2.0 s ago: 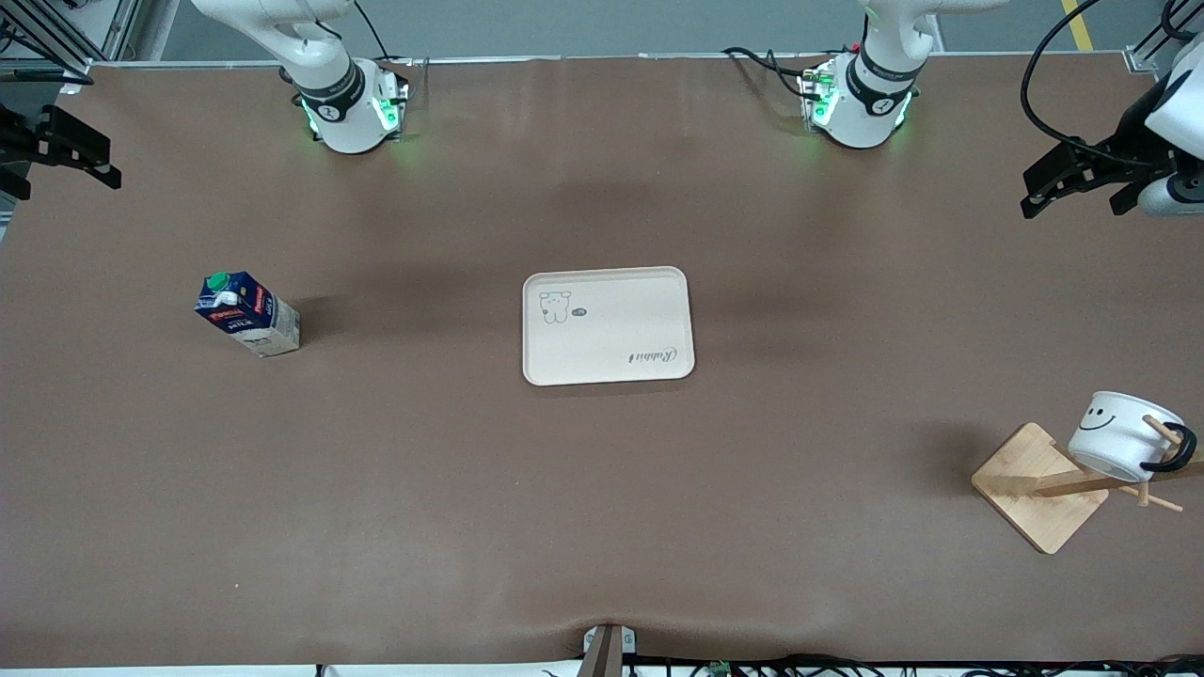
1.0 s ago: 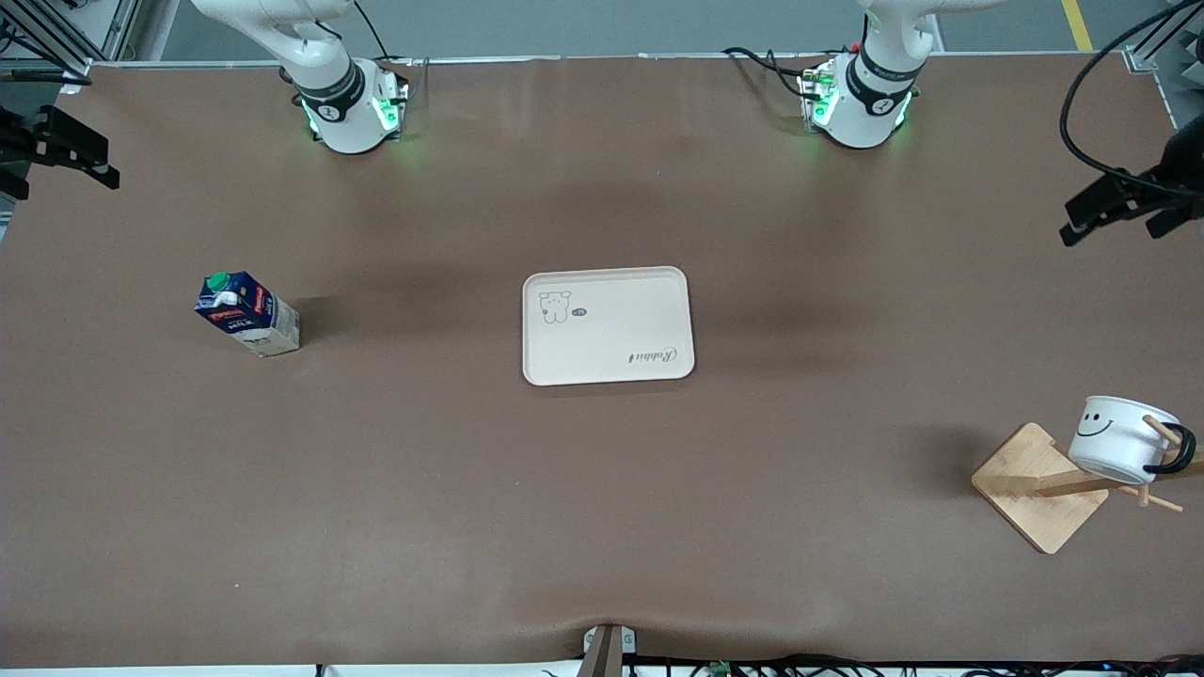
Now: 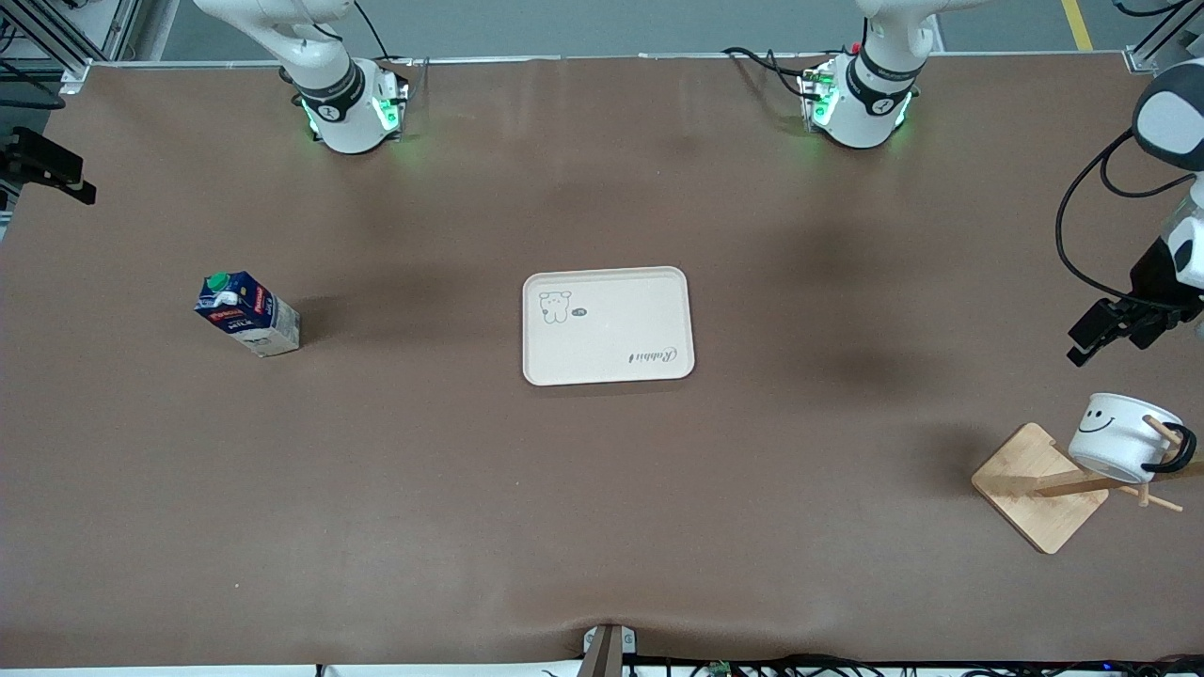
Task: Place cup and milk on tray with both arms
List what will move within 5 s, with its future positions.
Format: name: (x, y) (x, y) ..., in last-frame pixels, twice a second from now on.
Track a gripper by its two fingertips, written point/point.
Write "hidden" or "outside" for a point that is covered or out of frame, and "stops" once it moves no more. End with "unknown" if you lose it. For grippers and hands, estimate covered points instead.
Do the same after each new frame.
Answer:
white smiley mug: (1127, 438) (1127, 438) (1127, 438) (1127, 440) (1131, 442) (1127, 433) (1115, 421) (1060, 391) (957, 362) (857, 335) (769, 319)
robot's left gripper: (1071, 367)/(1126, 351) (1087, 397)/(1139, 379) (1085, 426)/(1134, 407) (1083, 431)/(1122, 415) (1086, 434)/(1109, 426) (1084, 436)/(1088, 435) (1073, 429)/(1076, 428) (1041, 389)/(1044, 389) (959, 348)/(962, 348) (814, 323)/(818, 322) (674, 297)/(678, 296)
robot's right gripper: (9, 202)/(92, 197) (39, 244)/(116, 239) (34, 276)/(112, 271) (88, 301)/(152, 298) (95, 302)/(157, 299) (108, 303)/(167, 302) (159, 316)/(212, 318) (182, 292)/(233, 294) (186, 293)/(239, 293) (194, 302)/(246, 301) (199, 301)/(247, 300)

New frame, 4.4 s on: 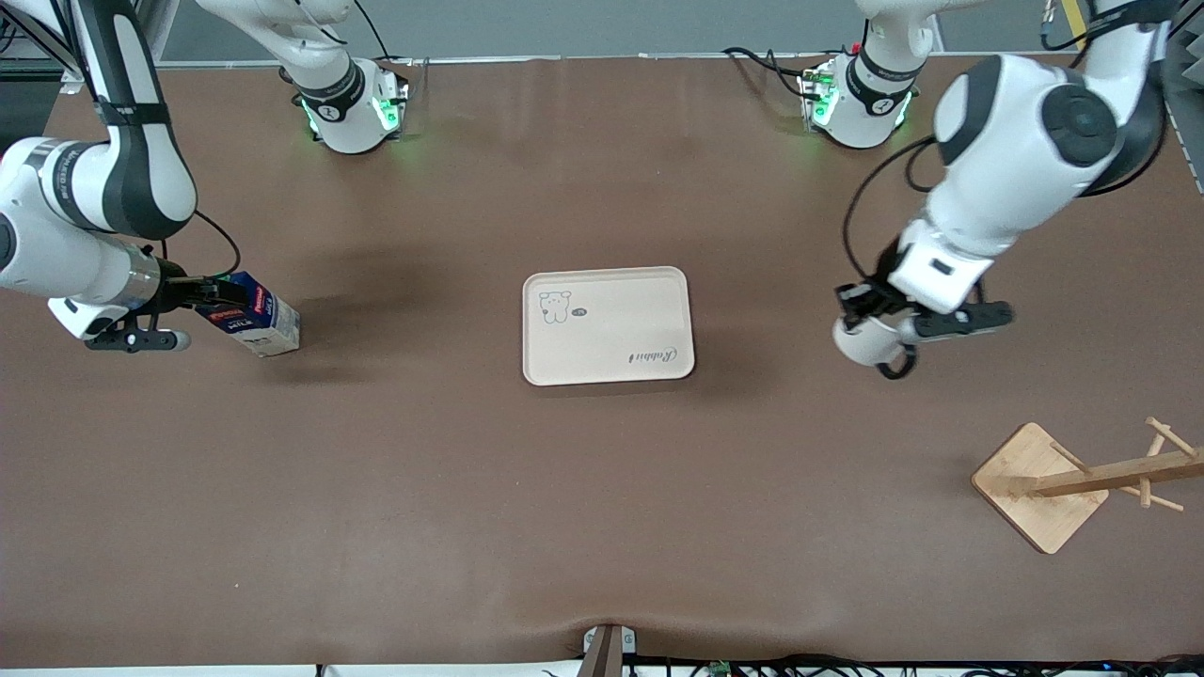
blue and white milk carton: (250, 314) (248, 312) (246, 311) (228, 305) (255, 301) (333, 284) (411, 284) (477, 296) (531, 300) (552, 308) (559, 310)
white smiley mug: (873, 338) (786, 322) (698, 306) (658, 297) stops
robot's left gripper: (843, 329)/(847, 328) (695, 298)/(698, 297) (636, 305)/(639, 304) (630, 306)/(632, 305) (626, 295)/(628, 294) (629, 297)/(633, 296) (613, 307)/(642, 297) (620, 319)/(671, 303) (736, 356)/(796, 342) (863, 364)/(932, 351) (956, 349)/(1027, 329)
robot's right gripper: (191, 302)/(244, 302) (196, 301)/(248, 300) (202, 299)/(237, 299) (175, 292)/(206, 291) (195, 288)/(229, 287) (288, 263)/(322, 270) (373, 264)/(404, 273) (450, 273)/(480, 282) (509, 278)/(537, 287) (529, 282)/(561, 290) (514, 280)/(569, 295)

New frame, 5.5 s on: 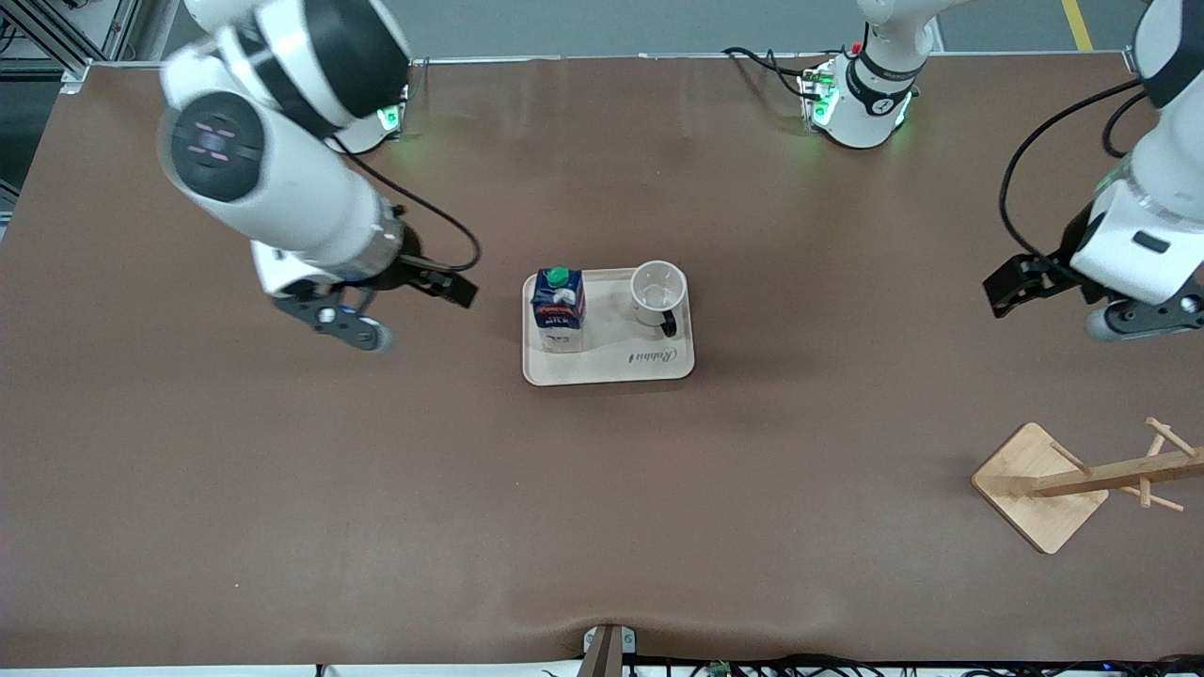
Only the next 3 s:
robot's left gripper: (992, 317)/(1073, 305) (1026, 272)/(1109, 265) (1017, 240)/(1096, 232) (994, 217)/(1073, 213) (1001, 214)/(1080, 208) (1004, 224)/(1082, 218) (1020, 219)/(1098, 211)
robot's right gripper: (405, 271)/(465, 298) (271, 252)/(340, 270) (106, 253)/(176, 253) (36, 257)/(112, 250) (16, 255)/(97, 247) stops

